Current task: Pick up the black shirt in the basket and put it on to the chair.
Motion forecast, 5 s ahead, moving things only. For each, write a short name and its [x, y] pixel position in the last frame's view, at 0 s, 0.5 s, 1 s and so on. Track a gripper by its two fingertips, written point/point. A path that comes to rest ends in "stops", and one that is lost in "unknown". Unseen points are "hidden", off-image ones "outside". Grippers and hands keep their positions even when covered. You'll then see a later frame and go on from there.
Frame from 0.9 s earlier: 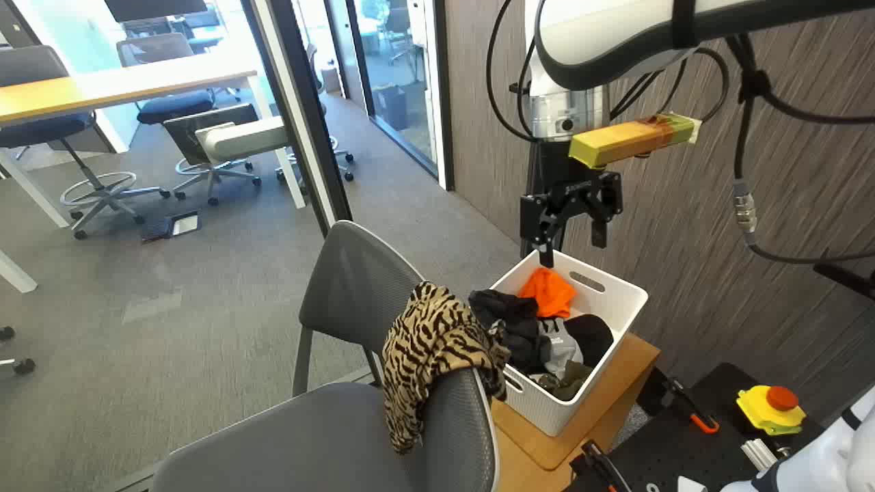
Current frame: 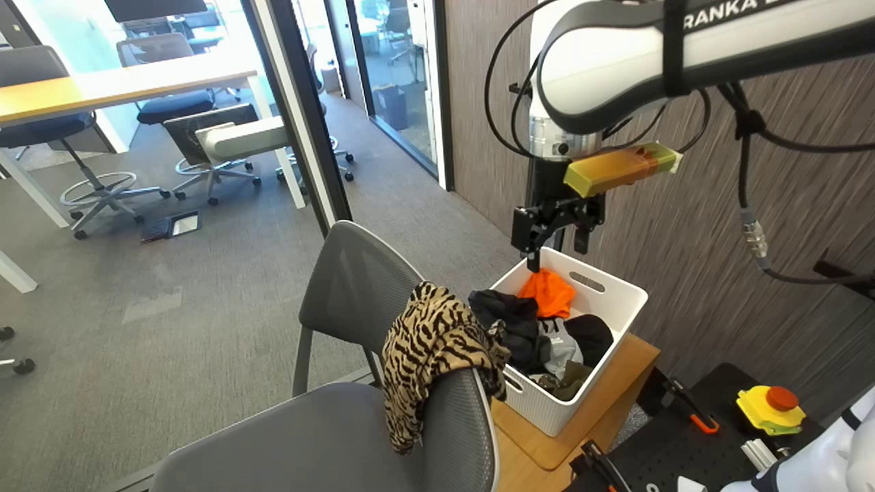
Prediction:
black shirt: [513, 328] [513, 328] [513, 328] [513, 328] [513, 328] [513, 328] [513, 329] [513, 329] [511, 326] [502, 307] [483, 292]
gripper: [579, 253]/[536, 270] [554, 267]/[526, 287] [533, 281]/[516, 305] [513, 298]/[501, 320] [501, 306]/[490, 326] [496, 308]/[484, 327] [493, 315]/[486, 325] [490, 320]/[489, 322] [492, 317]/[491, 319] [485, 278]/[483, 279] [471, 226]/[468, 227]

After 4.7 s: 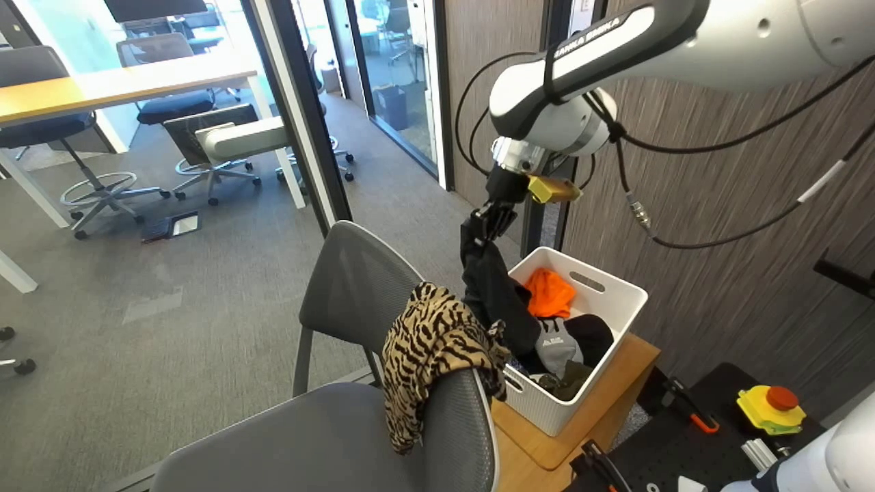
black shirt: [498, 298] [469, 287] [441, 276] [417, 273] [412, 299] [417, 302] [410, 293] [410, 289] stops
gripper: [480, 255]/[477, 256] [455, 199]/[452, 199] [404, 186]/[398, 187] [344, 271]/[338, 276] [322, 336]/[317, 342] [326, 347]/[321, 352] [315, 313]/[310, 318] [324, 290]/[298, 310] [344, 255]/[290, 290] [410, 157]/[351, 181] [542, 122]/[492, 141]

